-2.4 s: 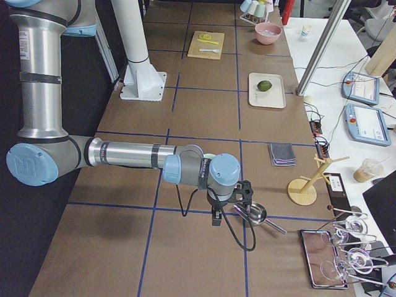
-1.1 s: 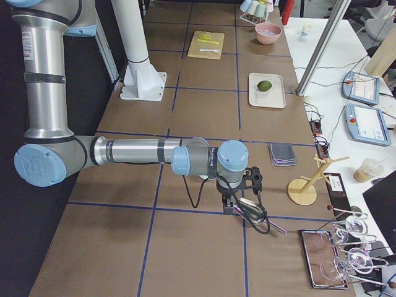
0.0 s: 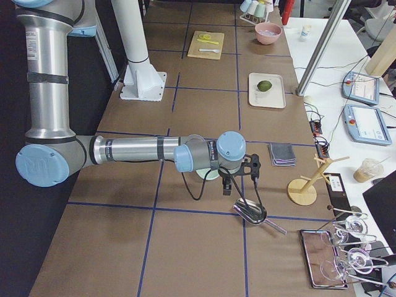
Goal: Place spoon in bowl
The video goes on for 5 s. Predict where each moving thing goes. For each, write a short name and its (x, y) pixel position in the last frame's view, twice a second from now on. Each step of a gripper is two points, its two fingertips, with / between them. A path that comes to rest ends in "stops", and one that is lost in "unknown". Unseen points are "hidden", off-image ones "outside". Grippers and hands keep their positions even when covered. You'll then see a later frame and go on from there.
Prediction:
light green bowl: (209, 168) (209, 168) (209, 168) (209, 168) (209, 168) (209, 168) (211, 152) (216, 117) (219, 88) (214, 78) (213, 78)
robot's right gripper: (227, 168)/(226, 189) (220, 165)/(218, 184) (213, 163)/(211, 181) (210, 165)/(207, 182) (208, 169)/(205, 186) (206, 174)/(205, 184) (207, 173)/(206, 173) (216, 137)/(216, 138) (218, 99)/(218, 100) (210, 83)/(210, 83) (211, 86)/(211, 86)

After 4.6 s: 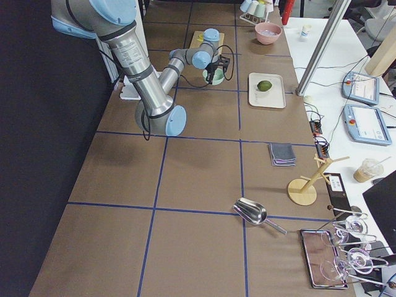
light green bowl: (213, 76) (213, 79) (213, 81) (213, 85) stops
robot's left gripper: outside outside outside outside outside (224, 0)/(222, 6) (218, 19)/(217, 25) (215, 35)/(214, 42) (215, 43)/(214, 50) (214, 45)/(213, 51) (213, 46)/(212, 52)
robot's right gripper: (210, 83)/(210, 83) (210, 86)/(210, 87) (211, 87)/(211, 88) (212, 86)/(210, 90) (215, 78)/(211, 88) (220, 77)/(217, 88) (228, 84)/(228, 95) (234, 92)/(235, 105) (234, 98)/(236, 111) stops

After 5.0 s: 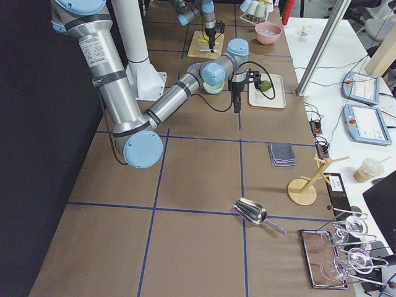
white spoon: (210, 51) (210, 51) (210, 51) (209, 50) (207, 51) (206, 58) (206, 67) (205, 77) (207, 80) (208, 82) (209, 84)
robot's left gripper: (213, 46)/(212, 52) (212, 48)/(211, 53) (211, 49)/(210, 52) (209, 50)/(209, 51) (207, 47)/(207, 48) (207, 60)/(207, 61) (205, 75)/(206, 76) (205, 77)/(206, 78) (206, 75)/(209, 79) (210, 67)/(214, 73) (217, 41)/(218, 47)
robot's right gripper: (234, 99)/(236, 112) (234, 99)/(236, 112) (235, 99)/(236, 112) (235, 98)/(236, 112) (235, 97)/(236, 111) (235, 101)/(237, 115) (238, 114)/(241, 129) (239, 118)/(242, 134) (238, 120)/(241, 136) (234, 131)/(238, 148) (219, 158)/(222, 178)

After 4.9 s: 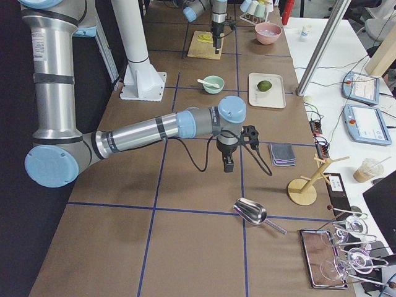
robot's left gripper: (215, 48)/(217, 55) (224, 24)/(224, 30) (228, 8)/(227, 14) outside outside outside stops
robot's right gripper: (223, 150)/(227, 169) (214, 176)/(216, 198) (220, 187)/(221, 209) stops

